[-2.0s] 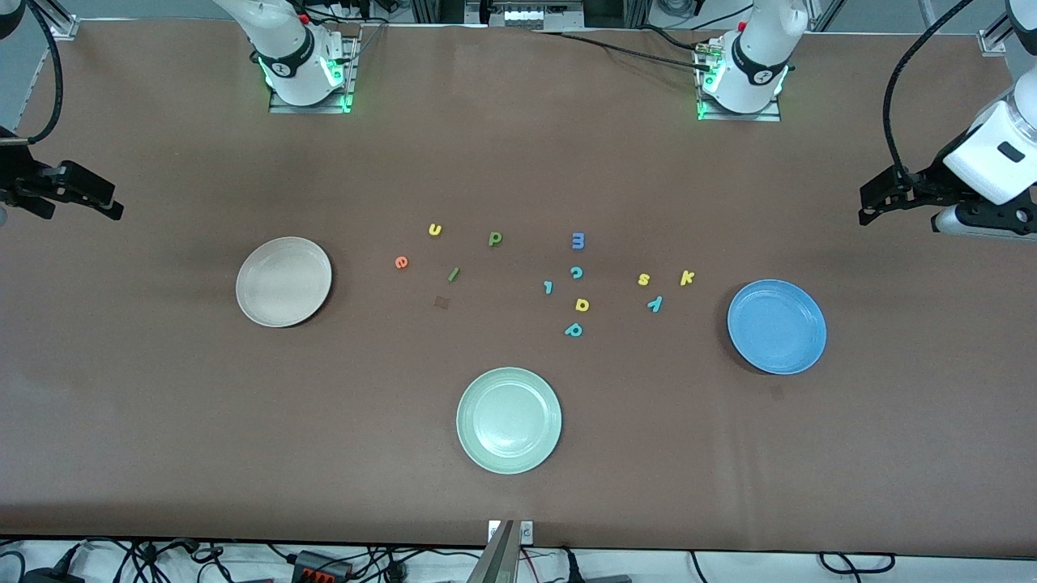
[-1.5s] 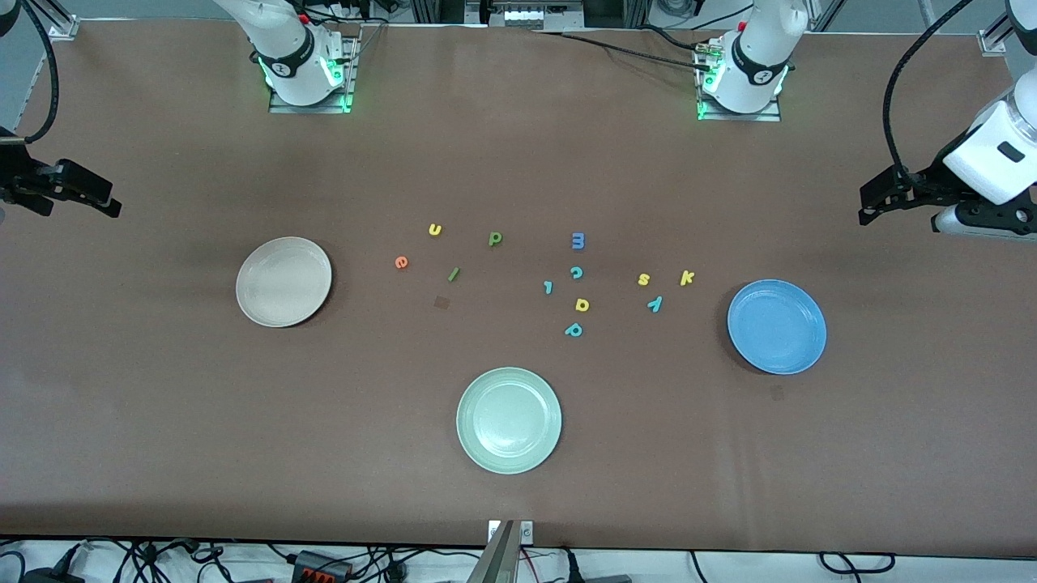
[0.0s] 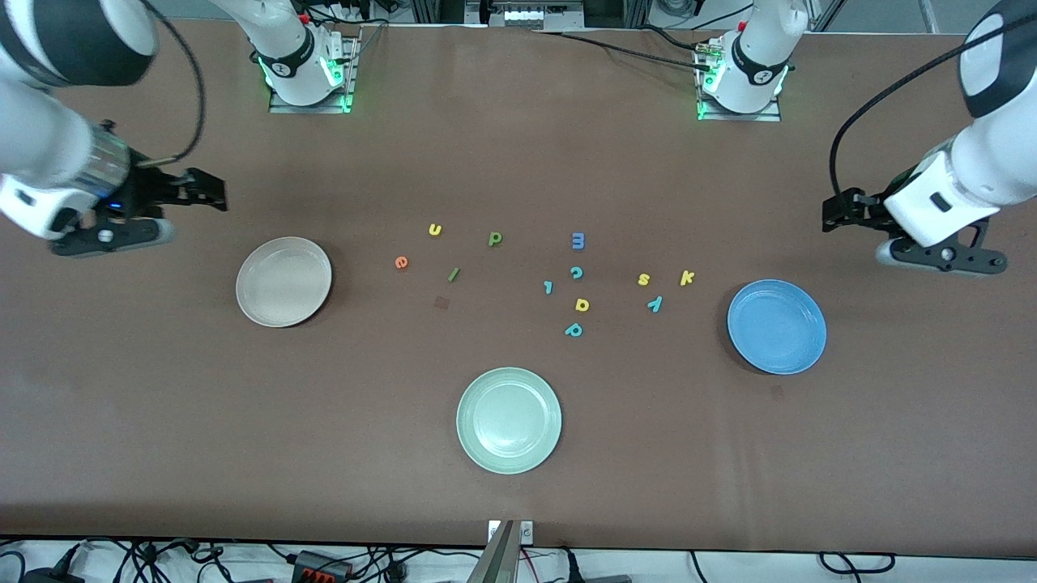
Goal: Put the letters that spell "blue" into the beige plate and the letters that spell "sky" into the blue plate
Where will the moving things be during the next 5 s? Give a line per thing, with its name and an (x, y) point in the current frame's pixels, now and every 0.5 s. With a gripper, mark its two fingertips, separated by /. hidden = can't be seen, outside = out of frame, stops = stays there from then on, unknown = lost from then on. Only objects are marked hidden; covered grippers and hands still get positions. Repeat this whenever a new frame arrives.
robot's left gripper: (826, 226)/(887, 235) (746, 263)/(797, 274) (689, 263)/(733, 276) (674, 265)/(713, 279) (674, 270)/(704, 281) (678, 277)/(693, 282) (682, 281)/(692, 284) (744, 296)/(755, 300) (771, 312)/(782, 316) (748, 314)/(780, 327) (675, 299)/(718, 315)
robot's right gripper: (166, 216)/(224, 206) (277, 230)/(328, 219) (333, 253)/(378, 242) (365, 271)/(407, 263) (376, 268)/(410, 261) (382, 265)/(411, 261) (387, 265)/(410, 261) (393, 265)/(404, 263) (319, 286)/(331, 285) (284, 280)/(298, 279) (288, 277)/(331, 272)

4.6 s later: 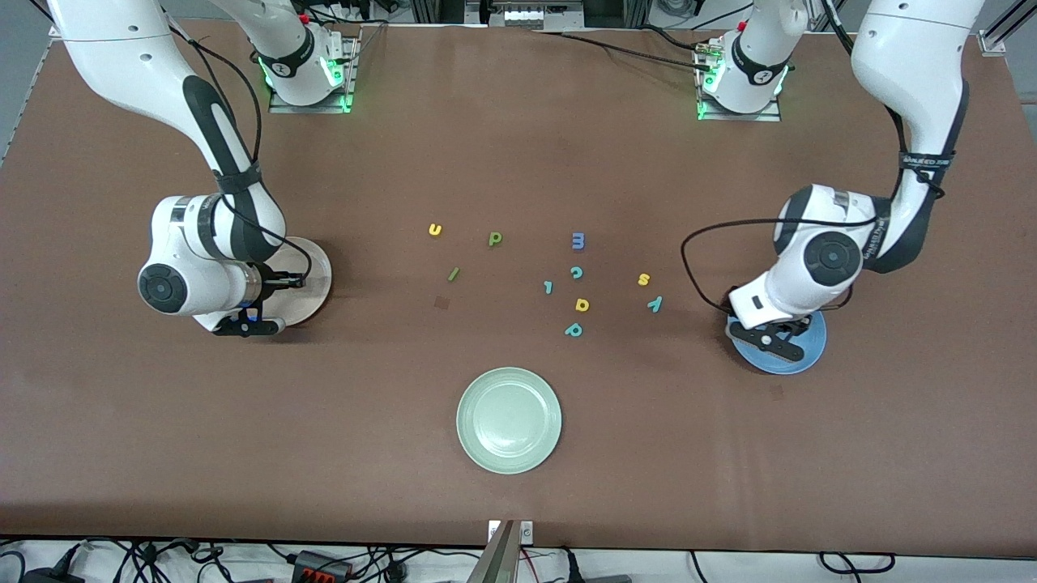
teal letter y: (655, 303) hidden hidden hidden hidden hidden hidden hidden (744, 316) stops
robot's left gripper: (734, 313)/(773, 328) (664, 298)/(706, 314) (640, 293)/(674, 310) (651, 302)/(667, 311) (661, 312)/(671, 317) (732, 318)/(745, 322) (751, 313)/(763, 316) (737, 308)/(766, 317) (668, 277)/(712, 289) (636, 268)/(675, 284) (635, 275)/(665, 287)
robot's right gripper: (279, 280)/(299, 280) (309, 272)/(353, 265) (378, 250)/(419, 253) (405, 232)/(445, 241) (417, 221)/(452, 230) (418, 224)/(447, 234) (422, 227)/(445, 235) (430, 230)/(440, 233) (421, 253)/(432, 256) (340, 280)/(351, 283) (260, 286)/(272, 287)

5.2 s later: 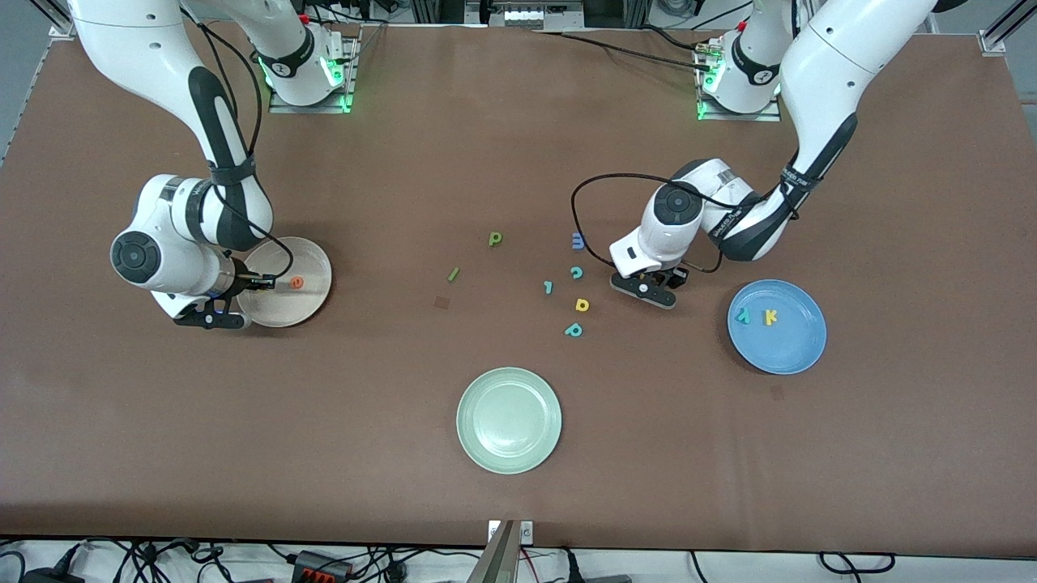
robot's left gripper: (633, 275)/(660, 285) (642, 280)/(652, 283) (703, 302)/(714, 305) (773, 314)/(784, 318) (772, 332)/(784, 336) (767, 335)/(804, 349) (798, 296)/(854, 308) (840, 282)/(906, 292) (856, 255)/(922, 262) (857, 241)/(922, 246) (868, 233)/(934, 238)
robot's right gripper: (255, 286)/(267, 286) (250, 293)/(287, 294) (331, 305)/(375, 312) (419, 283)/(455, 301) (443, 276)/(467, 292) (442, 273)/(464, 287) (446, 270)/(462, 280) (450, 277)/(455, 281) (413, 279)/(417, 281) (434, 274)/(439, 276) (443, 276)/(451, 280)

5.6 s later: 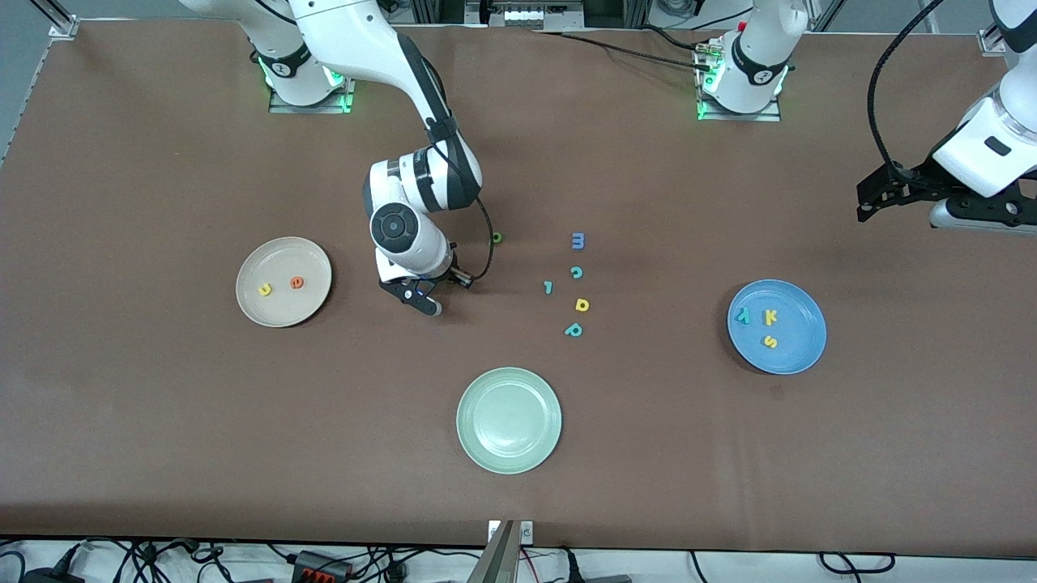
robot's right gripper: (448, 274)/(457, 279) (447, 274)/(456, 279) (450, 276)/(453, 278) (379, 278)/(383, 279) (307, 264)/(311, 264) (290, 263)/(304, 266) (328, 268)/(370, 269) (411, 249)/(453, 245) (458, 236)/(495, 241) (473, 232)/(502, 238) (479, 232)/(504, 238)

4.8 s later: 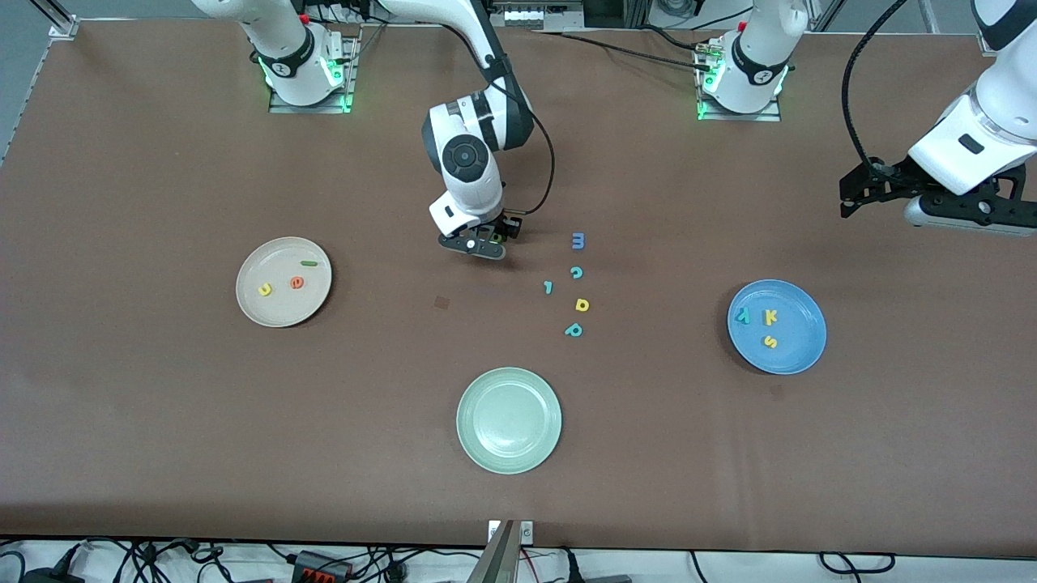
green letter b: (494, 238) hidden hidden hidden hidden hidden hidden hidden hidden (279, 267) (279, 267)
robot's right gripper: (477, 231)/(504, 237) (480, 235)/(505, 239) (484, 237)/(504, 240) (489, 238)/(501, 240) (443, 257)/(456, 259) (340, 276)/(353, 276) (286, 280)/(298, 279) (279, 267)/(291, 266) (267, 267)/(288, 265) (241, 282)/(282, 277) (230, 296)/(274, 294)

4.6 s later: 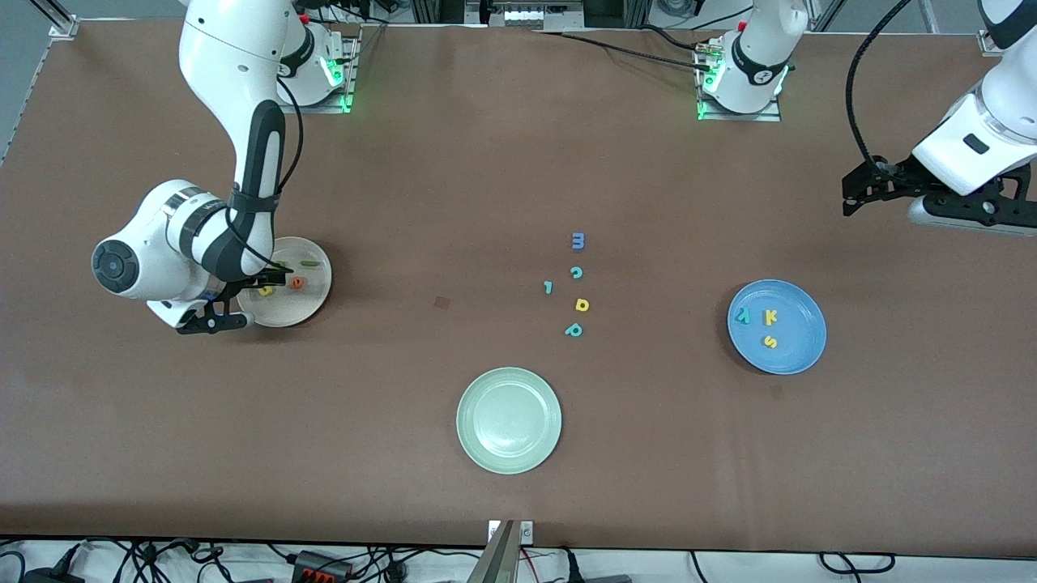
robot's right gripper: (239, 285)/(280, 281) (233, 295)/(277, 295) (239, 291)/(290, 295) (179, 284)/(238, 288) (84, 261)/(143, 273) (22, 245)/(85, 254) (26, 245)/(93, 253) (68, 245)/(133, 250) (55, 206)/(122, 212) (45, 209)/(113, 215) (38, 210)/(106, 217)

